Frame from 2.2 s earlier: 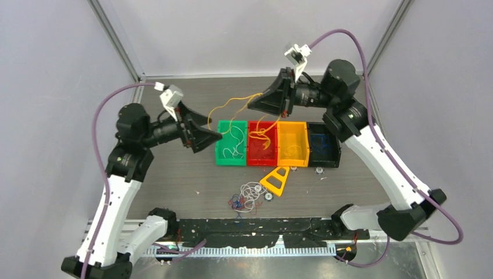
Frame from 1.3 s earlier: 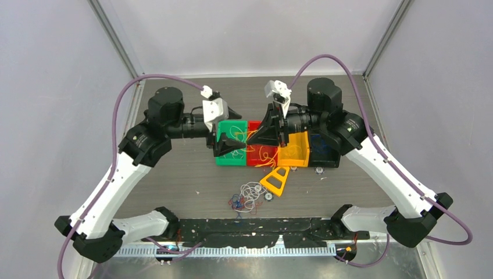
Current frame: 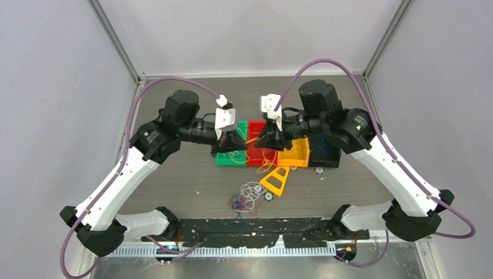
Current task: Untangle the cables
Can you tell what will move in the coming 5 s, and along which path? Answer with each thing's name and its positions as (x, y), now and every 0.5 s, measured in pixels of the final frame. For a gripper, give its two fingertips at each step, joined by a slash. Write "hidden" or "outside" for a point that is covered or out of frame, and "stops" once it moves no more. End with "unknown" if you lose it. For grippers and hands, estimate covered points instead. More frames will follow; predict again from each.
yellow cable: (257, 157) (258, 151) (266, 141) (280, 134) (291, 140) stops
robot's left gripper: (249, 147)/(249, 147) (255, 141)/(255, 141) (258, 132)/(260, 146) (232, 127)/(241, 148) (232, 128)/(242, 149) (232, 130)/(241, 151) (216, 128)/(230, 143) (211, 138)/(226, 152) (208, 153)/(223, 163) (201, 158)/(214, 158) (197, 159)/(210, 157)
robot's right gripper: (255, 145)/(256, 139) (250, 137)/(250, 136) (261, 110)/(261, 110) (286, 124)/(287, 123) (296, 125)/(297, 124) (298, 117)/(299, 117) (290, 141)/(290, 140) (286, 136)/(291, 131) (281, 136)/(293, 120) (248, 196)/(250, 177) (247, 190)/(247, 188)

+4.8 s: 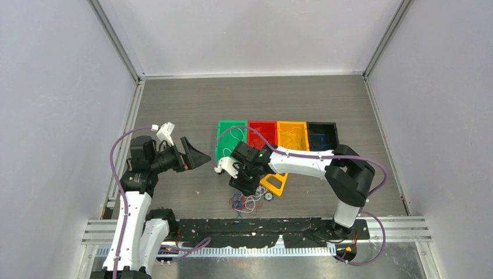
white cable: (250, 196) (250, 192) (243, 175) (227, 152) (228, 126) (233, 101) (235, 89) (238, 84) (236, 91) (225, 102) (223, 102)
thin red cable: (242, 203) (240, 200) (240, 189) (225, 171) (206, 178) (193, 187) hidden hidden (193, 186) (198, 183) (198, 183)
thin blue cable: (237, 204) (238, 198) (240, 187) (225, 172) (205, 178) (192, 187) hidden hidden (192, 185) (195, 182) (195, 182)
robot's left gripper: (197, 159)/(210, 156) (198, 159)/(210, 157) (209, 167)/(219, 171) (223, 160)/(231, 178) (218, 174)/(218, 175) (202, 186)/(202, 189) (191, 187)/(193, 193) (188, 189)/(188, 191) (184, 149)/(196, 169) (210, 141)/(221, 156) (221, 129)/(231, 137)
robot's right gripper: (246, 194)/(247, 186) (245, 179)/(245, 178) (240, 167)/(240, 166) (224, 140)/(224, 139) (230, 100)/(231, 100) (239, 82)/(240, 81) (246, 66)/(246, 65) (245, 58)/(245, 57) (239, 63)/(239, 62) (222, 75)/(222, 75) (222, 74)/(222, 74)

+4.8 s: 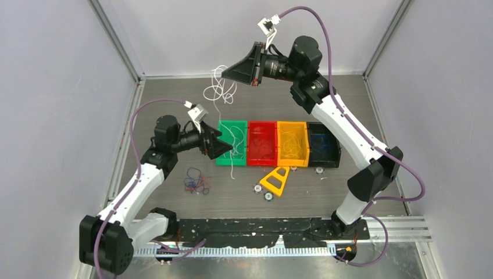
white cable: (223, 102) (223, 102) (222, 103) (223, 109) (226, 95) (226, 104) (229, 116) (228, 140) (232, 149) stops
robot's left gripper: (222, 134)/(232, 145) (226, 126)/(234, 133) (202, 125)/(217, 131) (184, 130)/(201, 132) (188, 134)/(203, 138) (188, 134)/(203, 140) (192, 119)/(203, 128) (189, 125)/(200, 126) (189, 126)/(199, 127) (186, 128)/(198, 129) (184, 129)/(197, 132)
robot's right gripper: (222, 75)/(222, 74) (221, 73)/(221, 73) (219, 75)/(219, 75) (217, 81)/(217, 81) (221, 64)/(221, 64) (220, 80)/(220, 79) (225, 91)/(226, 90) (216, 127)/(217, 127) (227, 133)/(228, 132) (226, 140)/(228, 128) (228, 159)/(229, 148)

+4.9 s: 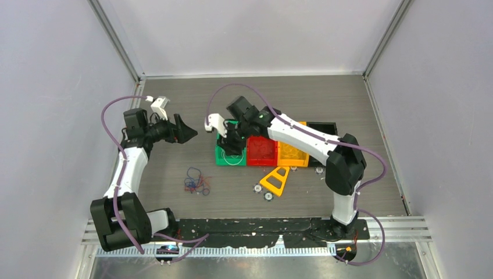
thin red cable: (198, 183) (198, 183) (198, 183) (198, 183) (198, 183) (198, 183) (199, 184) (212, 172) (220, 171) stops
thin blue cable: (195, 182) (195, 182) (195, 182) (195, 182) (195, 182) (195, 182) (197, 183) (210, 168) (218, 165) stops
robot's left gripper: (184, 129)/(197, 132) (184, 130)/(197, 132) (184, 130)/(196, 132) (184, 130)/(196, 132) (180, 139)/(194, 140) (175, 153)/(186, 167) (194, 185)/(194, 194) (206, 171)/(206, 172) (214, 166)/(214, 167) stops
robot's right gripper: (227, 155)/(228, 145) (234, 167)/(234, 157) (237, 164)/(236, 159) (230, 151)/(230, 151) (234, 154)/(235, 150) (226, 151)/(231, 131) (242, 153)/(251, 139) (235, 154)/(243, 145) (226, 169)/(227, 166) (229, 164)/(233, 156) (222, 161)/(224, 160)

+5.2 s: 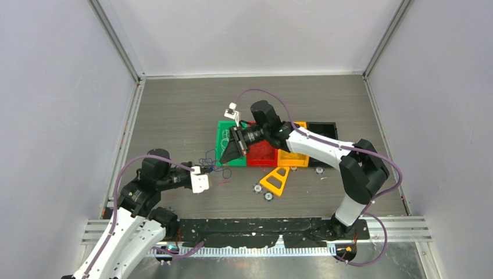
thin red cable: (218, 170) (218, 170) (223, 169) (227, 171) (229, 174) (232, 173) (241, 165) (250, 157) (272, 148) (278, 127) (323, 105)
thin blue cable: (214, 164) (215, 165) (220, 166) (224, 169) (227, 172) (226, 172) (215, 164) (203, 155) (195, 163) (199, 158) (191, 161)
robot's left gripper: (213, 168)/(213, 169) (212, 160)/(214, 178) (207, 169)/(208, 189) (212, 159)/(216, 179) (218, 163)/(224, 177) (222, 165)/(223, 168) (219, 164)/(219, 165) (184, 152)/(185, 152) (159, 156)/(159, 156) (164, 157)/(164, 157) (153, 173)/(153, 173)
robot's right gripper: (221, 162)/(221, 162) (222, 161)/(222, 161) (230, 163)/(230, 162) (231, 165)/(232, 165) (232, 166)/(233, 166) (233, 167)/(233, 167) (237, 165)/(237, 165) (265, 159)/(265, 159) (290, 143)/(290, 143) (301, 117)/(301, 117) (354, 74)/(354, 74)

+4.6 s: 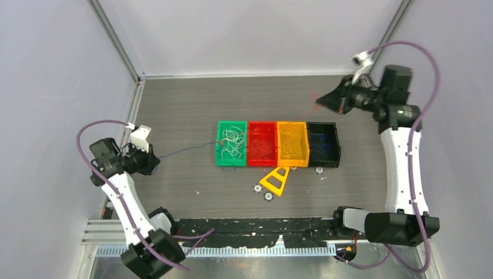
thin red cable: (289, 116) (333, 102) (377, 88) (352, 104) (313, 105) (287, 98) (277, 98) (284, 91) (282, 95) (271, 116) (260, 137)
thin blue cable: (196, 154) (190, 163) (183, 173) stops
robot's left gripper: (159, 160)/(159, 160) (148, 176)/(149, 176) (140, 182)/(140, 182) (155, 176)/(156, 176) stops
robot's right gripper: (317, 101)/(318, 100) (362, 68)/(363, 68) (389, 56)/(389, 56) (363, 72)/(363, 71) (327, 64)/(327, 63) (303, 53)/(303, 53) (284, 62)/(284, 62) (287, 57)/(288, 56) (286, 62)/(287, 62) (255, 83)/(255, 83) (253, 124)/(254, 124)

